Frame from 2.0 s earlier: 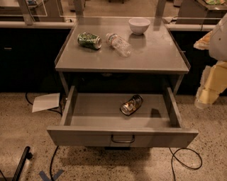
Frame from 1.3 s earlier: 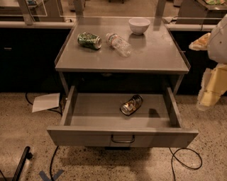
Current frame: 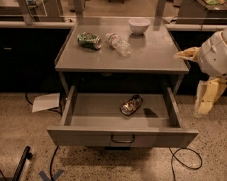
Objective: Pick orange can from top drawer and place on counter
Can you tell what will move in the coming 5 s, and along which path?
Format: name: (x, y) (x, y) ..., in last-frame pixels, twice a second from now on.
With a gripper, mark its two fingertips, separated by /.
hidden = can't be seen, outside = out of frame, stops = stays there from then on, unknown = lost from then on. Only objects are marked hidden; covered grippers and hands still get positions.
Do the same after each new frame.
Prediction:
robot gripper with yellow fingers: (175, 56)/(198, 115) (176, 65)/(186, 119) (168, 69)/(174, 121) (163, 74)/(168, 122) (157, 79)/(162, 123) (151, 82)/(155, 123) (142, 83)/(146, 121) (135, 82)/(139, 118) (135, 83)/(138, 119) (135, 85)/(135, 122) (131, 85)/(132, 122)

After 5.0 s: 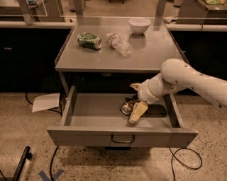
orange can: (132, 105) (132, 105) (132, 105) (132, 105) (132, 105) (131, 105) (131, 107) (131, 108) (133, 108) (136, 107) (139, 106)
robot gripper with yellow fingers: (131, 85)/(132, 122) (128, 86)/(129, 122) (127, 89)/(128, 123) (126, 92)/(128, 124) (127, 91)/(129, 123) (126, 93)/(128, 122) (124, 97)/(126, 117) (124, 100)/(126, 118) (126, 101)/(127, 117) (128, 100)/(129, 115) (130, 99)/(131, 113)

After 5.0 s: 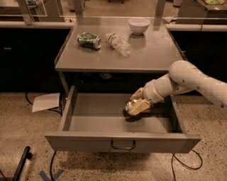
orange can: (139, 106) (146, 105) (150, 99) (150, 87) (151, 65) (148, 49) (148, 38) (150, 38) (157, 38) (162, 39) (165, 42)
robot gripper with yellow fingers: (130, 99)/(131, 113) (137, 95)/(136, 111) (141, 89)/(139, 106) (141, 77)/(139, 95) (140, 54)/(138, 75) (139, 37)/(134, 58) (142, 24)/(133, 45) (144, 24)/(135, 45) (152, 25)/(143, 44) (158, 26)/(148, 43) (161, 29)/(151, 44)

